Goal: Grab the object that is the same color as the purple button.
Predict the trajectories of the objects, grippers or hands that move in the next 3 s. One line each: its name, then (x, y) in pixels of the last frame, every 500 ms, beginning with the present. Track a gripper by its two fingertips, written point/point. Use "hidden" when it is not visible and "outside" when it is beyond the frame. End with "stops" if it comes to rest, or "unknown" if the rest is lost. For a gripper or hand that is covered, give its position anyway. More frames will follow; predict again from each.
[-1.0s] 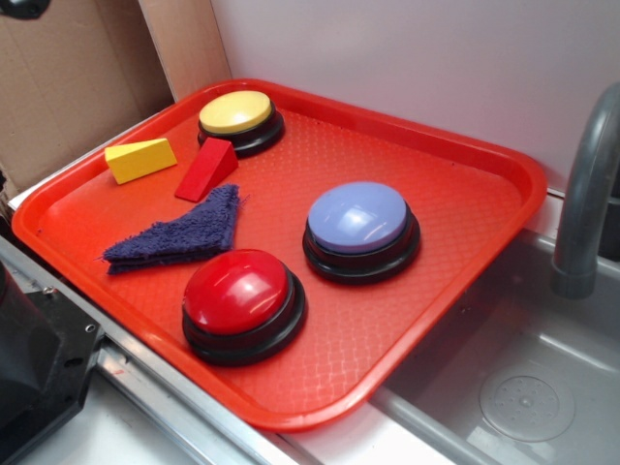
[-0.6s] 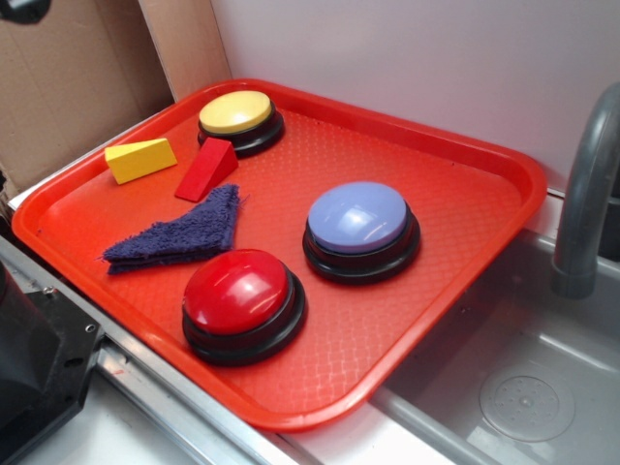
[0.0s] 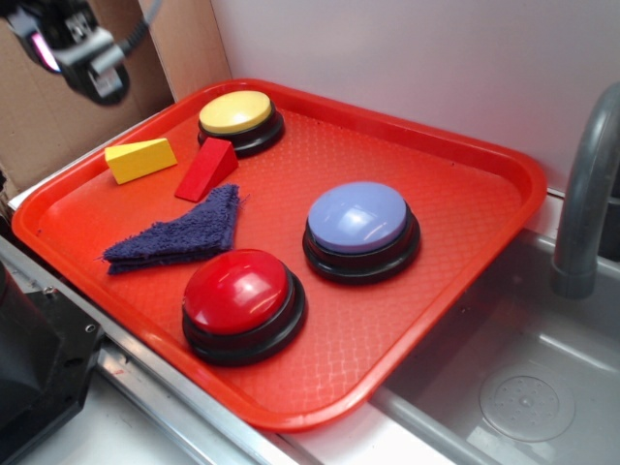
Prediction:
dark purple folded cloth: (181, 235) (181, 235) (183, 234) (184, 232) (182, 222) (176, 197) (167, 105)
robot's right gripper: (66, 67)/(108, 88) (120, 148)/(148, 183) (136, 195)/(161, 234) (145, 221)/(169, 262) (154, 234)/(171, 262) (147, 224)/(162, 238) (137, 137)/(159, 143)

